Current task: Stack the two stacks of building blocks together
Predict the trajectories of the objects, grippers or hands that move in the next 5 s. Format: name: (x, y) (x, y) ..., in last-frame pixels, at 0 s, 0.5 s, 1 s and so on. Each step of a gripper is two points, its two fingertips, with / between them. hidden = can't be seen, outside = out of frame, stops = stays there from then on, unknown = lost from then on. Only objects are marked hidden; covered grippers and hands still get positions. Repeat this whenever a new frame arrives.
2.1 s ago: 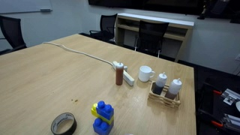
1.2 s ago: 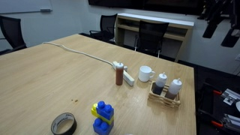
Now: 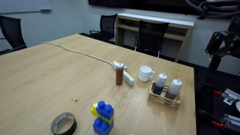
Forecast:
gripper: (211, 71)/outside (216, 86)/outside (217, 102)/outside (216, 133)/outside outside outside outside outside outside outside outside

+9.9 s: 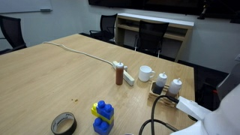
red, yellow and green block stack: hidden hidden hidden (150, 132) (130, 125) (117, 127) (114, 127) (112, 125) (107, 123) (102, 123) (99, 123)
gripper: outside outside outside (149, 133)/outside (133, 114)/(138, 125) (120, 124)/outside (120, 123)/outside (117, 120)/(118, 133) (112, 118)/(110, 129) (106, 118)/(102, 128) (102, 116)/(97, 126)

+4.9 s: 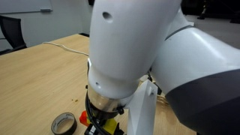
red, yellow and green block stack: (99, 123) (97, 121) (95, 121) (92, 120) (92, 118) (93, 116) (94, 119) (95, 121) (94, 120) (95, 122) (96, 123)
gripper: (103, 117)/(98, 127) (101, 115)/(96, 124) (99, 114)/(93, 124) (95, 113)/(89, 123) (95, 108)/(89, 117) (97, 110)/(91, 119) (98, 112)/(93, 121) (99, 115)/(94, 123) (99, 114)/(94, 123) (102, 119)/(94, 132) (104, 118)/outside

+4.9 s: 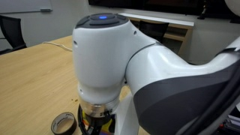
gripper: (104, 119)/outside (103, 118)/outside (100, 117)/outside (99, 117)/outside (96, 115)/outside (93, 99)/(78, 122) (91, 95)/(75, 119) (90, 98)/(73, 122) (91, 98)/(74, 123) (92, 99)/(76, 123) (89, 105)/(79, 120)

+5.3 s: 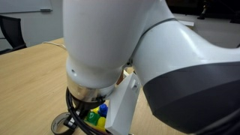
red, yellow and green block stack: (91, 121) (92, 121) (92, 121) (94, 119) (96, 118) (99, 119) (102, 120) (103, 121) stops
blue and yellow block stack: (104, 120) (104, 120) (104, 120) (105, 120) (107, 120) (109, 121) (112, 122) (114, 123) stops
gripper: (88, 107)/(80, 118) (89, 107)/(81, 120) (88, 109)/(82, 118) (90, 108)/(84, 116) (91, 106)/(86, 115) (95, 107)/(90, 115) (97, 109)/(92, 117) (103, 109)/(93, 123) (105, 104)/(91, 125) (107, 103)/(91, 126) (114, 106)/(100, 133)

